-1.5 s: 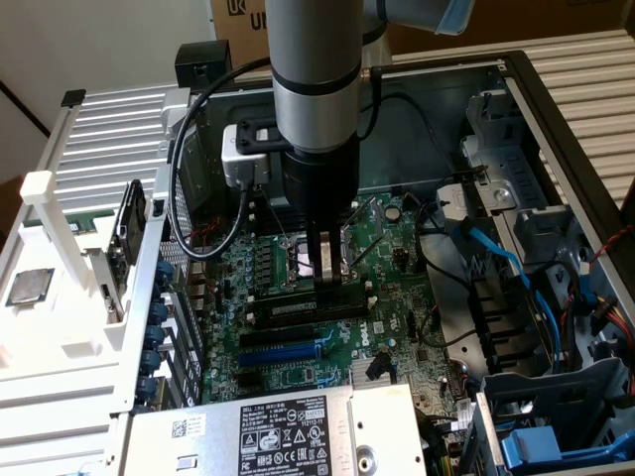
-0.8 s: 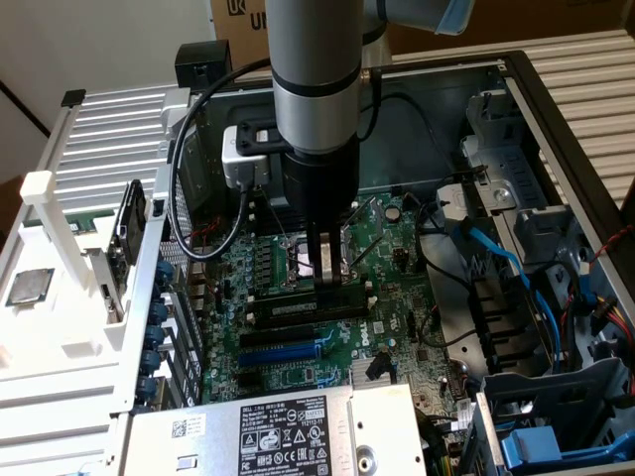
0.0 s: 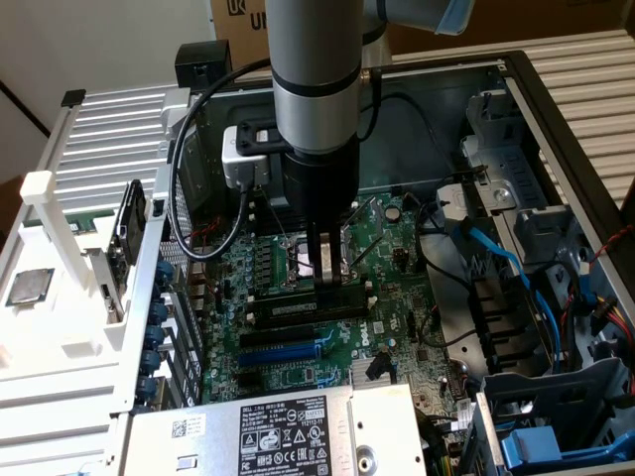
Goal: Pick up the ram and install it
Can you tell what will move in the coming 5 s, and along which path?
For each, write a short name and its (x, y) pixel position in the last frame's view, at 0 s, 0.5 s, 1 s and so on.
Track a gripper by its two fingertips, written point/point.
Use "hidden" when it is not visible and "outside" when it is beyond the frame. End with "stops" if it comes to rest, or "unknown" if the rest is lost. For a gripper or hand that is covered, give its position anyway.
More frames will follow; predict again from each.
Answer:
black robot gripper: (327, 300)/(326, 295) (327, 300)/(326, 295) (327, 300)/(326, 295) (327, 302)/(326, 293) (326, 304)/(325, 290) (326, 303)/(325, 288) (324, 298)/(323, 284) stops

